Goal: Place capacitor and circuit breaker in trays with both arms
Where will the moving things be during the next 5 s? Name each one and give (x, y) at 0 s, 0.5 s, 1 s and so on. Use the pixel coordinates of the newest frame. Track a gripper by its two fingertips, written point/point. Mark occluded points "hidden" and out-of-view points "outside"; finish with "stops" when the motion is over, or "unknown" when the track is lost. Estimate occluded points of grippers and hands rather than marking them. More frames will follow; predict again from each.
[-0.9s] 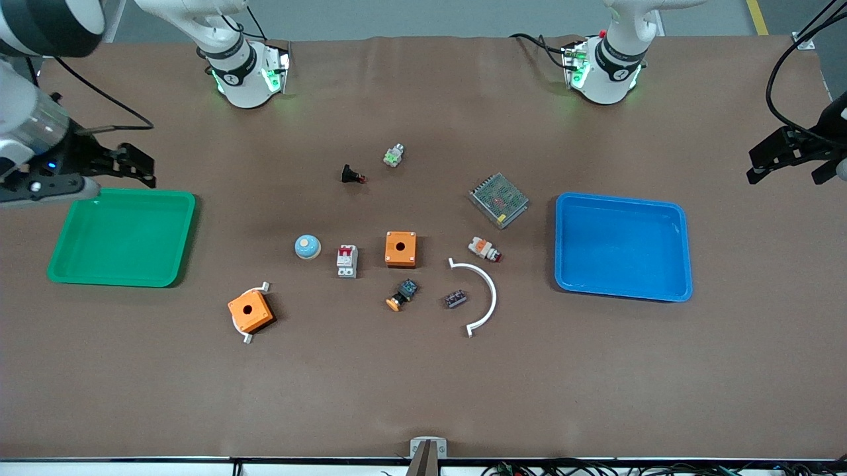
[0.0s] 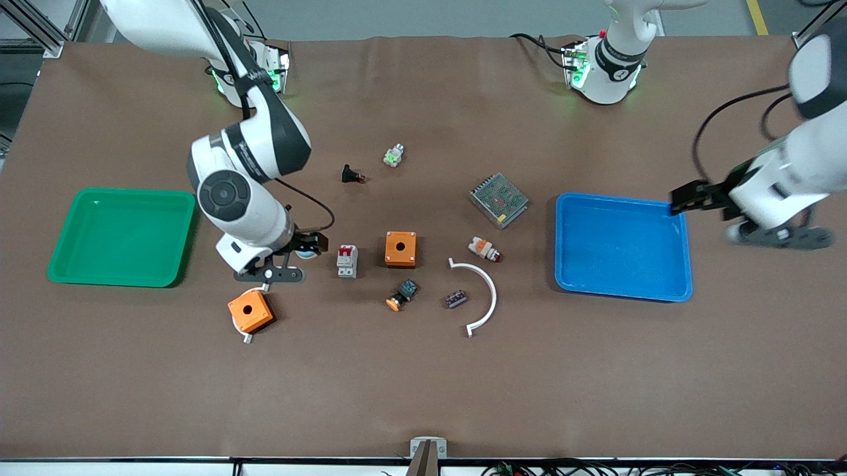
white and red circuit breaker: (347, 262) (347, 262) (347, 262) (347, 262) (348, 265) (315, 272) (250, 273) (174, 269) (146, 248) (135, 231) (147, 230)
small dark cylindrical capacitor: (455, 299) (455, 299) (455, 299) hidden hidden hidden hidden hidden hidden hidden (611, 253)
robot's left gripper: (671, 212)/(720, 216) (548, 246)/(589, 239) (475, 292)/(510, 280) (445, 304)/(476, 292) (438, 305)/(469, 293) (444, 306)/(462, 299) (475, 317)/(494, 311) (539, 308)/(560, 303) (613, 281)/(634, 279) (624, 252)/(644, 250) (602, 247)/(621, 246)
robot's right gripper: (279, 250)/(319, 250) (319, 258)/(352, 258) (329, 265)/(357, 266) (340, 265)/(360, 266) (340, 272)/(355, 272) (315, 273)/(331, 272) (247, 277)/(264, 277) (163, 273)/(179, 271) (141, 255)/(158, 252) (126, 234)/(141, 230) (144, 233)/(157, 230)

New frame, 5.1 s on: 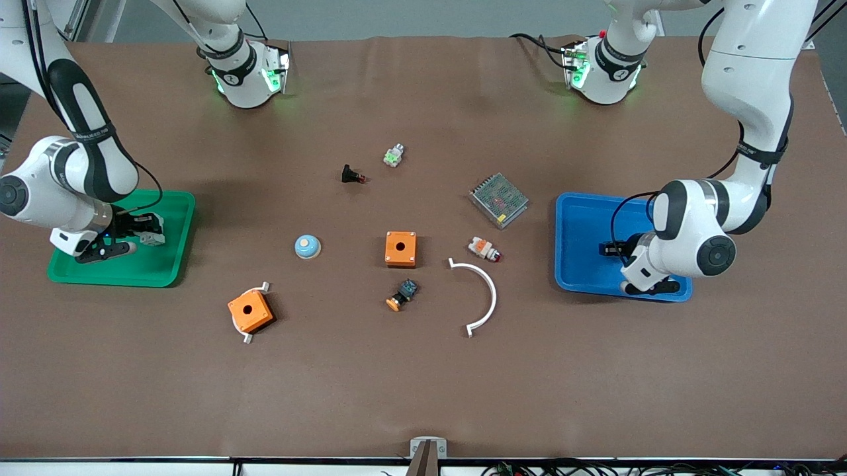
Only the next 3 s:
robot's left gripper: (602, 248)/(621, 247) (603, 267)/(637, 266) (641, 274)/(684, 275) (689, 250)/(743, 251) (720, 221)/(780, 221) (756, 192)/(819, 190) (738, 190)/(797, 189)
robot's right gripper: (146, 234)/(160, 231) (127, 239)/(156, 231) (93, 251)/(131, 242) (102, 237)/(148, 237) (33, 202)/(88, 204) (49, 186)/(101, 188) (62, 156)/(113, 159)

